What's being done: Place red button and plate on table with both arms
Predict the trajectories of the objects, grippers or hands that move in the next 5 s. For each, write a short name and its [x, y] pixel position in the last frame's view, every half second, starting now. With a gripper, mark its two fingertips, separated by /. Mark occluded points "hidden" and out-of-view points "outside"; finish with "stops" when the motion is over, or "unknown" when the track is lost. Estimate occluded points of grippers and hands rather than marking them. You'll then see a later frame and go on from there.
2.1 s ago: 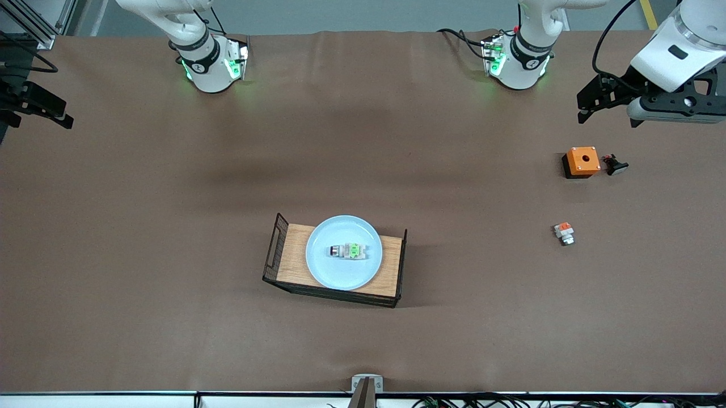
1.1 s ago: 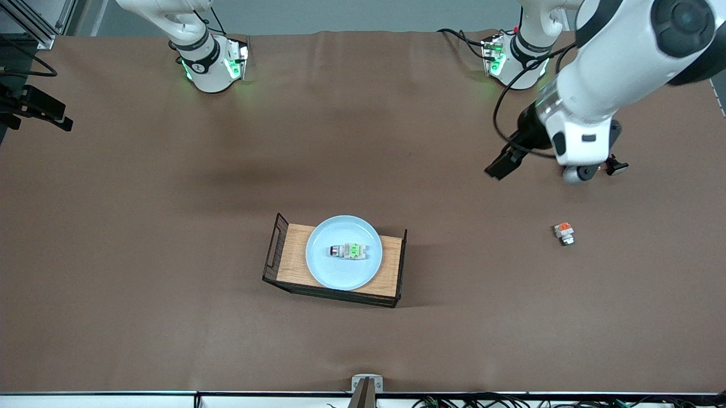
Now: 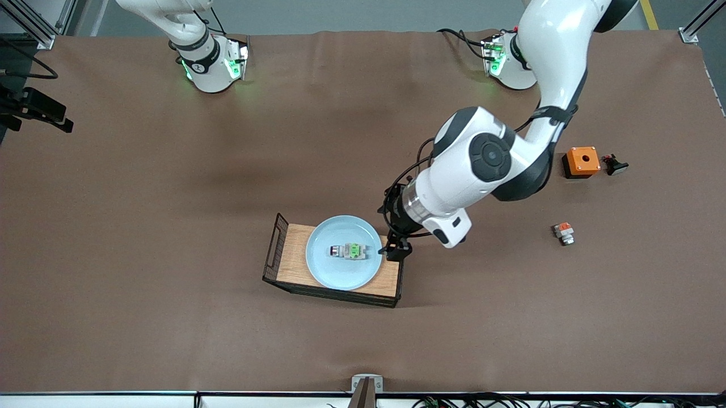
grey and green push button: [348, 252] [348, 252] [348, 252] [348, 252] [348, 252] [349, 251] [358, 244] [405, 214] [468, 202] [509, 209] [521, 219]
robot's left gripper: [382, 252]/[381, 214] [364, 257]/[364, 222] [357, 263]/[356, 228] [355, 264]/[354, 230] [354, 265]/[353, 232] [353, 260]/[352, 239] [359, 257]/[358, 242] [395, 224]/[402, 208] [477, 216]/[490, 206] [510, 222]/[525, 218] [524, 228]/[537, 227]
robot's right gripper: [22, 127]/[70, 128] [22, 127]/[70, 128] [26, 130]/[73, 132] [44, 146]/[88, 148] [63, 139]/[103, 149] [93, 132]/[128, 150] [142, 119]/[170, 146] [159, 120]/[182, 151] [187, 141]/[212, 170] [237, 144]/[262, 172] [260, 165]/[282, 195]

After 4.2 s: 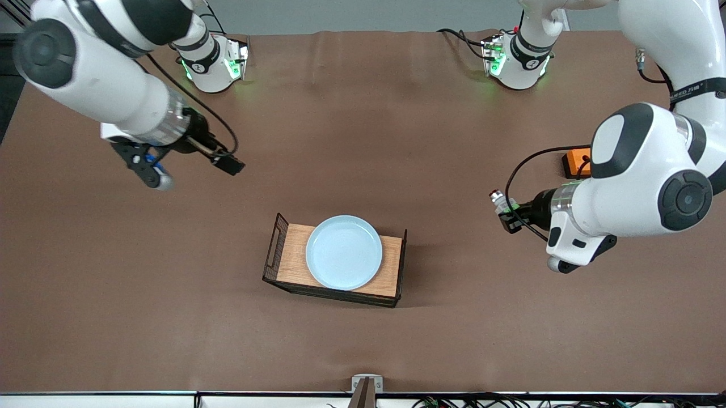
grey and green push button: [504, 204] [515, 214] [526, 223] [527, 229] [523, 231] stops
robot's left gripper: [502, 218]/[516, 210] [514, 227]/[528, 224] [531, 230]/[544, 230] [521, 236]/[534, 237] [514, 234]/[528, 235] [518, 242]/[548, 245] [550, 221]/[586, 219] [572, 187]/[614, 188] [583, 163]/[629, 165] [593, 137]/[641, 139] [594, 119]/[643, 121]
robot's right gripper: [214, 140]/[242, 167] [250, 156]/[274, 184] [273, 175]/[287, 208] [308, 185]/[322, 216] [311, 201]/[329, 230] [327, 206]/[347, 231] [321, 207]/[341, 231] [320, 212]/[337, 231] [322, 215]/[335, 230] [326, 221]/[331, 227] [326, 225]/[327, 226]

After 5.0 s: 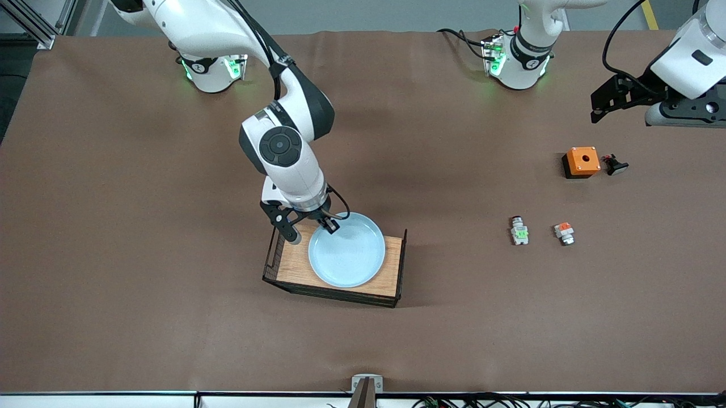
light blue plate: [346, 249] [346, 244] [342, 230] [334, 208] [313, 180] [237, 165] [179, 169] [159, 183] [154, 199] [160, 211] [164, 220]
robot's right gripper: [326, 225]/[327, 226] [325, 220]/[326, 221] [323, 206]/[323, 207] [318, 189]/[319, 190] [288, 152]/[289, 153] [197, 147]/[198, 148] [137, 164]/[138, 164] [127, 191]/[128, 191] [127, 212]/[127, 211] [134, 226]/[135, 226] [135, 233]/[136, 232]

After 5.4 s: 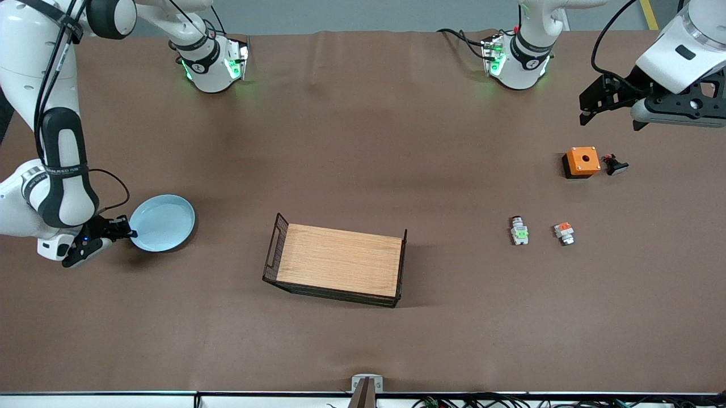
robot's right gripper: [133, 235]/[134, 234] [134, 237]/[136, 236] [127, 242]/[142, 231] [106, 236]/[132, 225] [97, 185]/[135, 181] [56, 141]/[100, 137] [34, 99]/[80, 94] [41, 84]/[88, 80] [28, 81]/[77, 79] [22, 82]/[72, 81] [21, 83]/[72, 81]

